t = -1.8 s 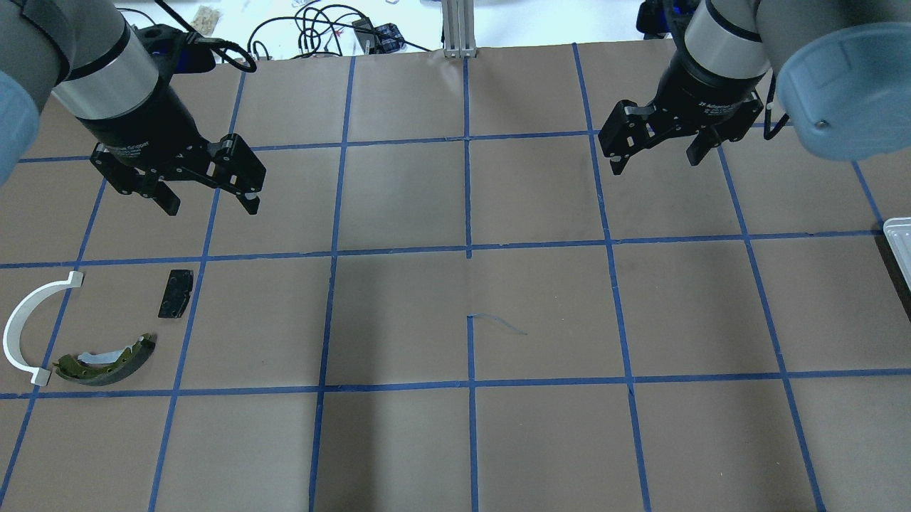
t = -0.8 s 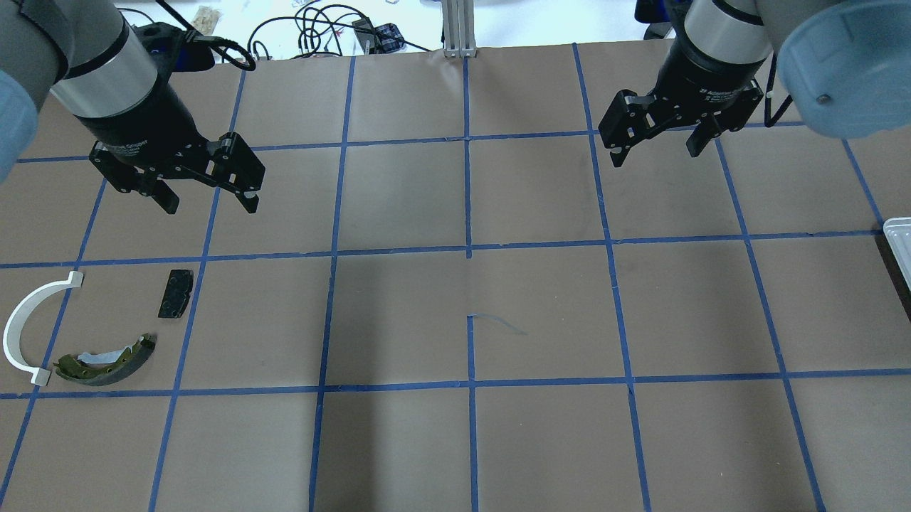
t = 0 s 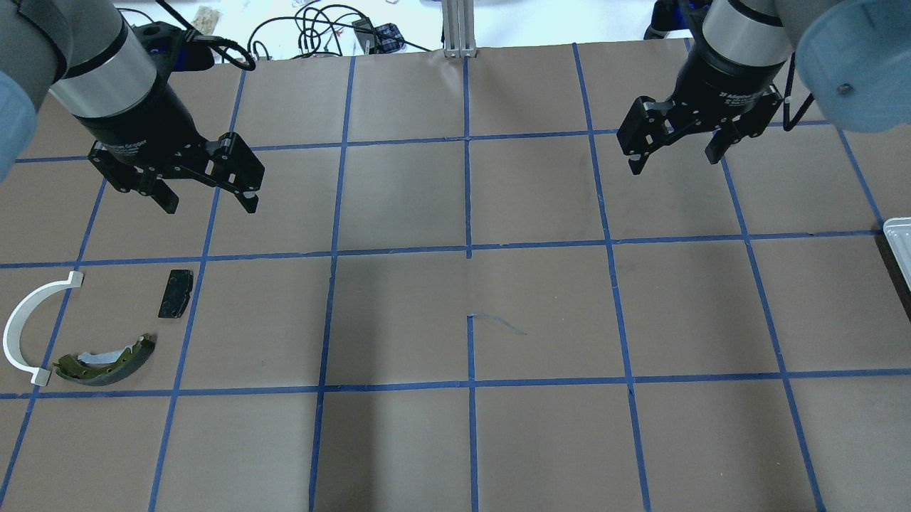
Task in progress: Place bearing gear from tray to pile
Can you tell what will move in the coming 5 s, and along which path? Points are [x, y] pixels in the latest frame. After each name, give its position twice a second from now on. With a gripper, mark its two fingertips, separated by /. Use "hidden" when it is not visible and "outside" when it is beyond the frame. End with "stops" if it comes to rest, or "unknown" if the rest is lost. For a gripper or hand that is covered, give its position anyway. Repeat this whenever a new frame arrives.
robot's right gripper: [640, 169]/[712, 157] [754, 147]/[831, 136] [884, 145]/outside [895, 168]/outside outside outside outside outside outside outside outside

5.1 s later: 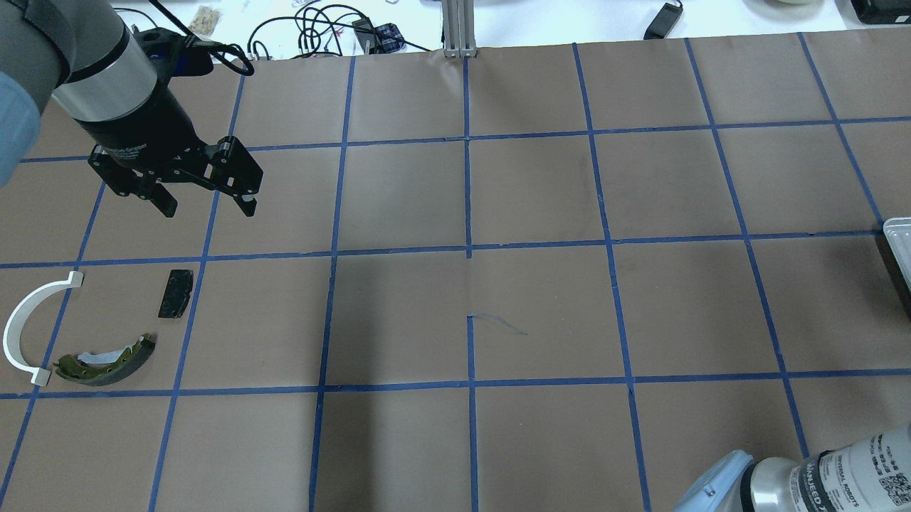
small black bearing gear: hidden hidden hidden hidden hidden [818, 232] [648, 236] [504, 292] [470, 305] [449, 313] [437, 317]
robot's left gripper: [176, 212]/[250, 210] [176, 211]/[249, 210] [176, 211]/[249, 210] [168, 211]/[242, 211] [166, 211]/[240, 211] [166, 212]/[241, 212] [166, 212]/[241, 212] [166, 212]/[241, 212] [167, 206]/[242, 206] [180, 194]/[253, 193] [235, 204]/[305, 204]
robot's right gripper: outside outside outside outside outside [829, 229]/[842, 224] [645, 236]/[660, 234] [503, 291]/[517, 293] [448, 321]/[461, 325] [450, 283]/[489, 296] [593, 223]/[647, 235]

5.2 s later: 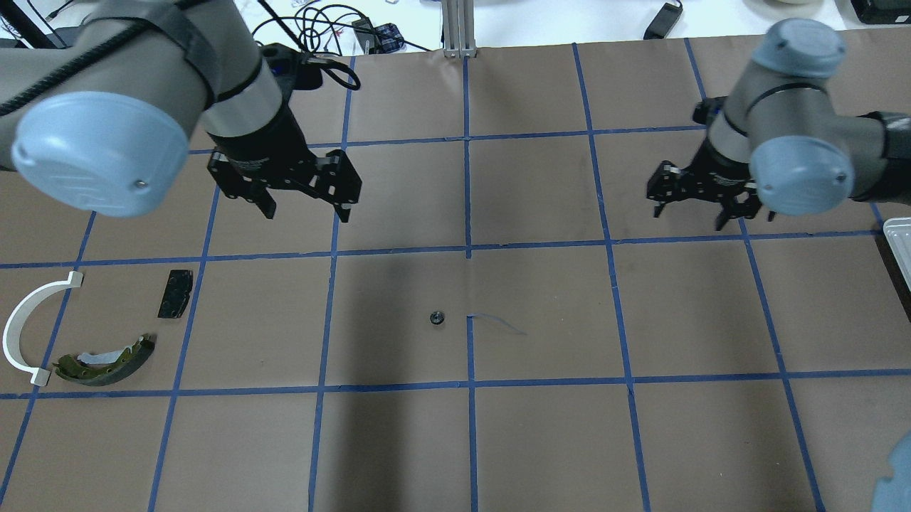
small black bearing gear: [437, 317] [437, 317] [437, 317] [437, 317] [437, 317] [437, 317] [434, 316] [401, 291] [292, 223] [165, 239] [79, 267]
robot's left gripper: [276, 214]/[344, 217] [377, 264]/[437, 271] [405, 304]/[459, 313] [414, 311]/[466, 321] [416, 315]/[465, 325] [419, 320]/[460, 329] [429, 326]/[447, 329] [407, 300]/[419, 302] [285, 226]/[298, 226] [137, 232]/[150, 232] [67, 274]/[80, 274]
robot's right gripper: [667, 212]/[724, 224] [851, 215]/outside outside outside outside outside outside outside outside outside [772, 213]/[788, 213]

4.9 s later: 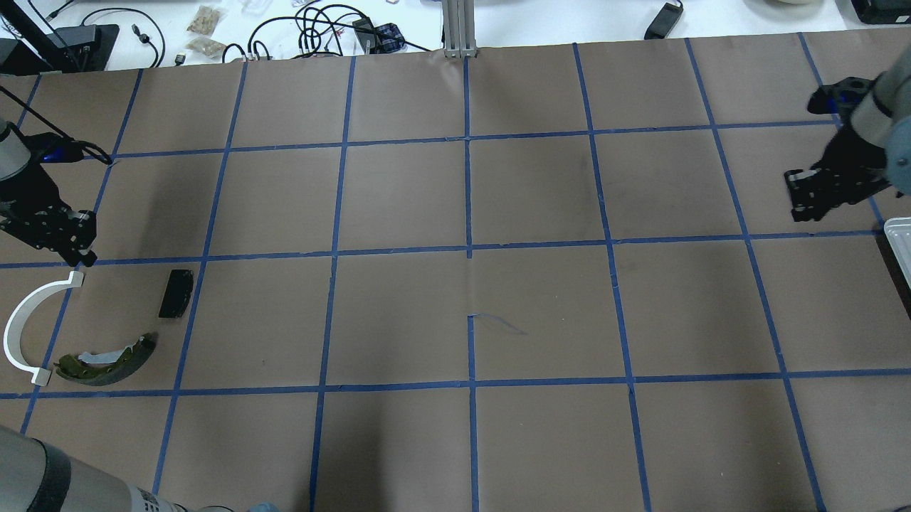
small black bearing gear: [81, 260] [72, 298] [82, 308] [92, 311] [98, 313] [98, 313] [98, 313] hidden hidden hidden hidden
small black bearing gear: [804, 216] [624, 236] [481, 273] [449, 291] [431, 300] stops
robot's left gripper: [73, 266]/[86, 266] [62, 307]/[74, 306] [72, 316]/[84, 314] [58, 313]/[93, 308] [76, 257]/[126, 251] [198, 203]/[251, 196] [343, 213]/[398, 214] [386, 253]/[439, 259] [393, 289]/[444, 294] [401, 299]/[445, 303] [413, 300]/[452, 302]
robot's right gripper: [802, 214]/[819, 213] [623, 236]/[638, 237] [479, 278]/[493, 278] [437, 301]/[453, 301] [440, 255]/[489, 255] [538, 192]/[597, 188] [587, 162]/[658, 155] [629, 165]/[708, 155] [633, 152]/[712, 142] stops

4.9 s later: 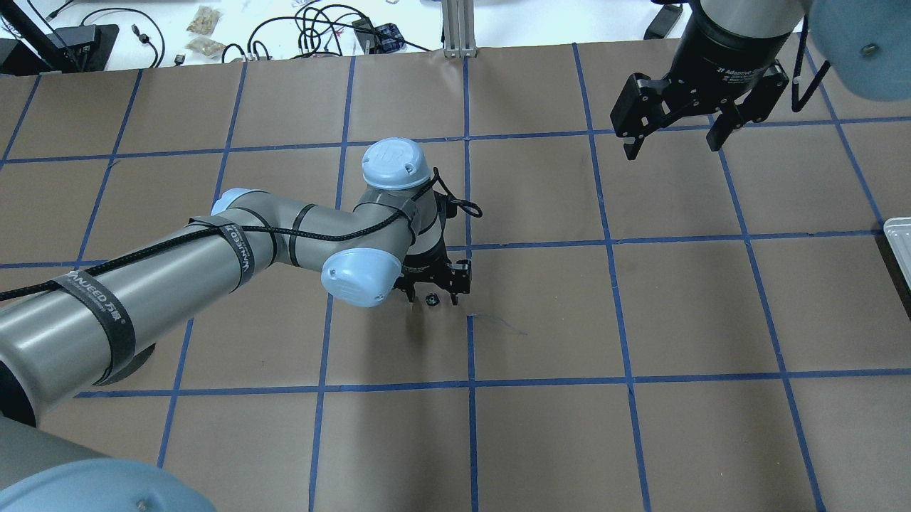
small black bearing gear: [431, 300] [432, 300] [417, 285] [320, 237] [177, 235] [115, 276] [111, 300] [109, 316] stops
robot's left gripper: [412, 300]/[452, 302] [419, 302]/[447, 304] [414, 290]/[427, 291] [320, 233]/[333, 235] [163, 238]/[175, 240] [108, 283]/[121, 284] [108, 312]/[121, 313] [100, 324]/[113, 326] [87, 319]/[117, 324] [70, 288]/[118, 297] [93, 235]/[143, 236]

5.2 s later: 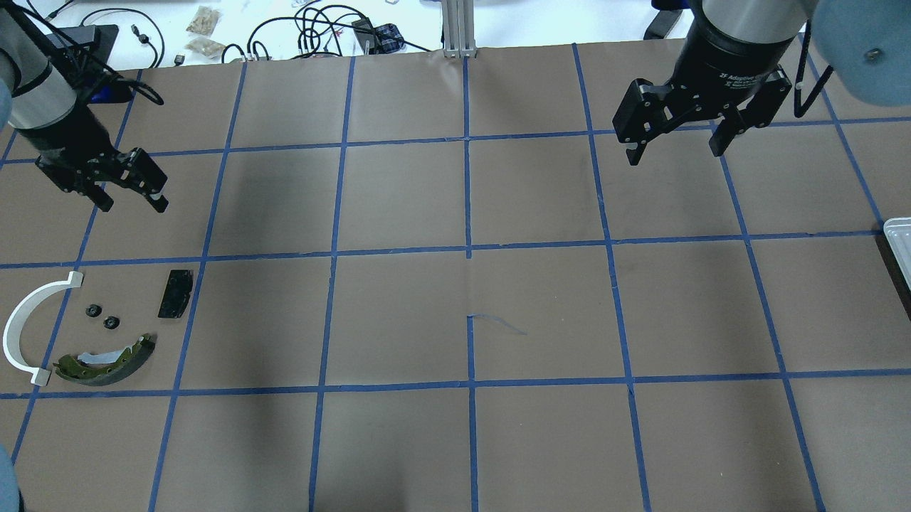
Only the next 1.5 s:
robot's left gripper: [109, 210]/[161, 210] [160, 188]/[226, 189] [224, 209]/[295, 211] [238, 217]/[309, 220]

